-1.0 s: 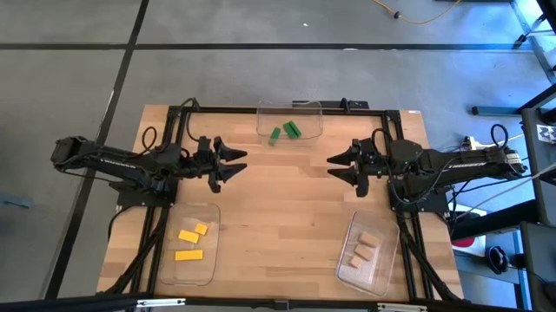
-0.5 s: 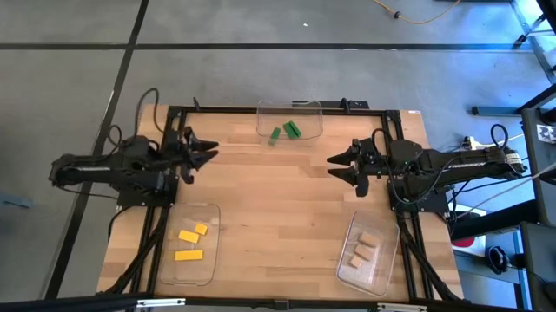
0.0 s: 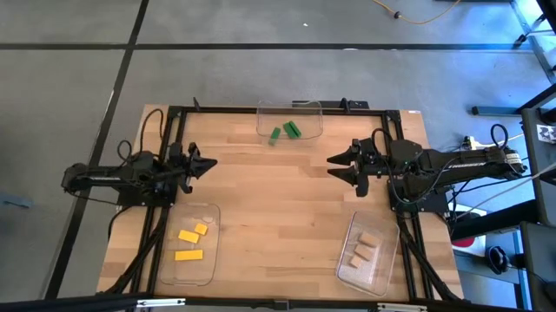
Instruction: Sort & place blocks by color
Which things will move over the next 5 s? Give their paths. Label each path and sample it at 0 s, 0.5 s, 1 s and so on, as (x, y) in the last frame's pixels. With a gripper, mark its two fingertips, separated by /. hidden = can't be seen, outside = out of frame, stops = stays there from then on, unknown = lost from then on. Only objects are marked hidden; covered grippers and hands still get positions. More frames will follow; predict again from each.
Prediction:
robot's left gripper: (218, 162)/(218, 162) (221, 177)/(221, 177) stops
robot's right gripper: (328, 171)/(327, 161) (328, 171)/(327, 161) (331, 173)/(331, 165) (354, 167)/(354, 167) (348, 176)/(348, 176) (344, 180)/(344, 180) stops

